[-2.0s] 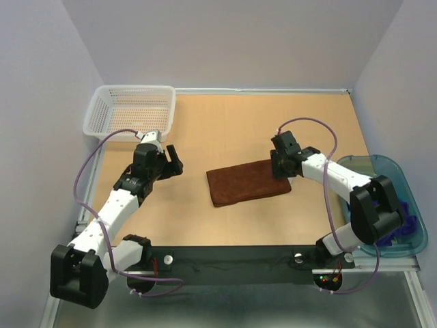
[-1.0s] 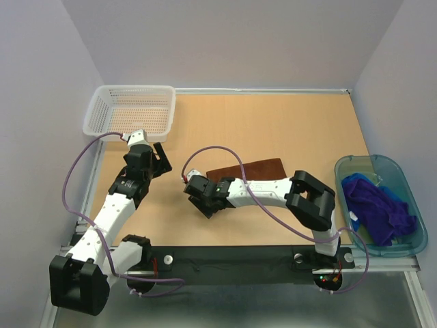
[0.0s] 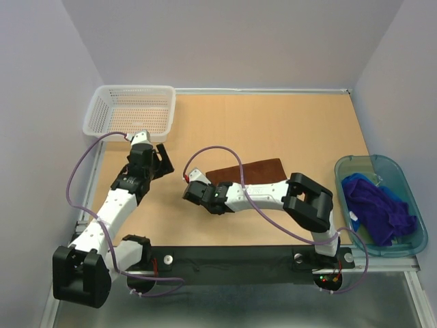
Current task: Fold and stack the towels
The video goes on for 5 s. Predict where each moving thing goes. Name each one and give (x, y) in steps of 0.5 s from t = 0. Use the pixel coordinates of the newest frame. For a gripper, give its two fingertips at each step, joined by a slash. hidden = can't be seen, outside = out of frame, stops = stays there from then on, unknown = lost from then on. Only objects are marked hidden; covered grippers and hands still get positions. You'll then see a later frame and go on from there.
brown towel: (248, 182) (248, 181) (249, 180) (247, 181) (245, 182) (242, 175) (223, 150) (188, 123) (179, 118) (170, 113) (164, 110)
robot's left gripper: (152, 169)/(170, 163) (169, 176)/(185, 169) (199, 191)/(213, 182) (211, 191)/(223, 179) (215, 191)/(223, 181) (217, 188)/(217, 188) (201, 135)/(201, 135) (167, 97)/(167, 97) (139, 97)/(139, 97) (128, 94)/(128, 94) (130, 99)/(130, 99)
robot's right gripper: (214, 203)/(217, 200) (219, 199)/(219, 199) (221, 196)/(221, 196) (219, 197)/(219, 197) (216, 193)/(216, 193) (213, 197)/(221, 193) (223, 197)/(242, 187) (232, 207)/(250, 196) (227, 212)/(244, 198) stops

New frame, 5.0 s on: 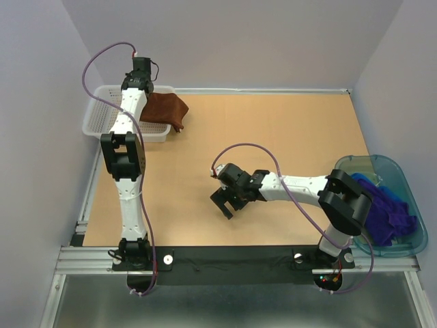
brown towel: (164, 110) (163, 110) (149, 119) (144, 119) (139, 120) (135, 120) stops
robot's left gripper: (130, 99)/(130, 99) (127, 100)/(127, 100) (124, 106)/(124, 106) (121, 110)/(121, 110) (107, 111)/(120, 112) (106, 116)/(122, 115) (133, 109)/(149, 105) (146, 117)/(159, 112) (153, 122)/(162, 117) (162, 118)/(170, 113) (156, 109)/(162, 105)

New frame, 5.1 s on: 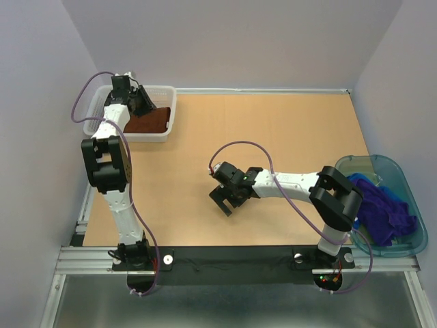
purple towel: (379, 211) (379, 211) (379, 211) (379, 211) (379, 211) (376, 193) (344, 145) (251, 131) (217, 178) (218, 178) (224, 180)
robot's left gripper: (152, 111)/(156, 108) (152, 116)/(157, 114) (173, 136)/(181, 136) (180, 158)/(193, 160) (175, 154)/(191, 156) (174, 156)/(190, 157) (173, 156)/(190, 158) (166, 155)/(187, 156) (170, 155)/(191, 155) (182, 178)/(195, 177) (190, 187)/(201, 186)
robot's right gripper: (227, 210)/(242, 195) (240, 184)/(259, 174) (323, 141)/(348, 148) (351, 170)/(367, 183) (349, 181)/(354, 188) (362, 169)/(362, 169) (375, 77)/(375, 77) (251, 128)/(251, 128) (239, 199)/(251, 195) (229, 179)/(237, 176) (233, 184)/(237, 183)

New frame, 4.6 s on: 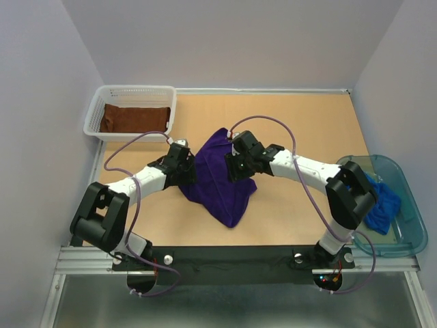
purple towel: (218, 178) (225, 180) (240, 193) (240, 193) (240, 193) (240, 193) (240, 193) (239, 191) stops
robot's left gripper: (183, 181)/(195, 179) (192, 190)/(203, 189) (209, 223)/(220, 223) (176, 191)/(195, 184) (160, 174)/(179, 168) (160, 171)/(180, 166) (161, 171)/(180, 166) (161, 171)/(180, 166) (165, 170)/(184, 166) (179, 158)/(196, 155) (192, 153)/(207, 153)
robot's right gripper: (227, 180)/(235, 178) (235, 184)/(239, 183) (257, 179)/(265, 178) (216, 173)/(227, 168) (206, 173)/(216, 170) (205, 176)/(213, 174) (208, 176)/(210, 175) (219, 166)/(219, 166) (267, 122)/(279, 120) (261, 142)/(270, 140) (260, 148)/(267, 146)

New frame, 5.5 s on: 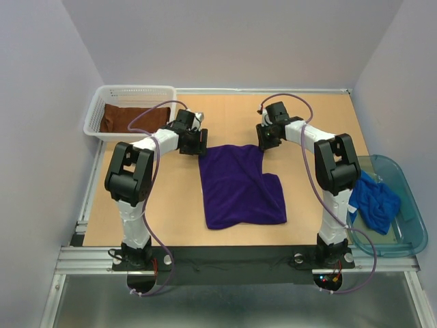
purple towel: (239, 187) (239, 187) (239, 187) (238, 154) (239, 105) (242, 94) (245, 142) (237, 150) (236, 149) (236, 152) (236, 164)
robot's left gripper: (194, 154)/(207, 154) (197, 154)/(207, 154) (201, 152)/(204, 152) (200, 137)/(200, 137) (200, 63)/(200, 63) (177, 54)/(177, 54) (182, 67)/(182, 67) (198, 95)/(198, 95) (197, 91)/(197, 91) (196, 108)/(196, 108) (198, 143)/(198, 143)
robot's right gripper: (258, 150)/(262, 149) (259, 150)/(259, 150) (259, 150)/(259, 150) (265, 138)/(265, 138) (289, 58)/(289, 58) (326, 48)/(326, 48) (313, 55)/(313, 55) (277, 91)/(277, 91) (274, 91)/(274, 91) (277, 112)/(277, 112) (278, 136)/(278, 136)

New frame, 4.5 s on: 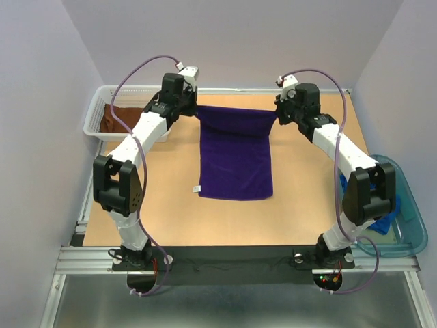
purple towel: (236, 152) (236, 164) stops
robot's left gripper: (196, 108)/(196, 108) (198, 143)/(198, 143) (196, 139)/(196, 139) (199, 174)/(199, 174) (200, 180)/(200, 180) (194, 183)/(203, 183) (187, 184)/(206, 181) (164, 174)/(184, 170) (160, 172)/(180, 169) (159, 172)/(179, 169) (169, 175)/(187, 171)
robot's right gripper: (277, 112)/(277, 112) (278, 136)/(278, 136) (280, 135)/(280, 135) (276, 172)/(276, 172) (277, 176)/(277, 176) (276, 176)/(280, 177) (257, 170)/(269, 169) (227, 177)/(237, 170) (226, 185)/(234, 178) (227, 193)/(232, 187) (239, 205)/(246, 200)

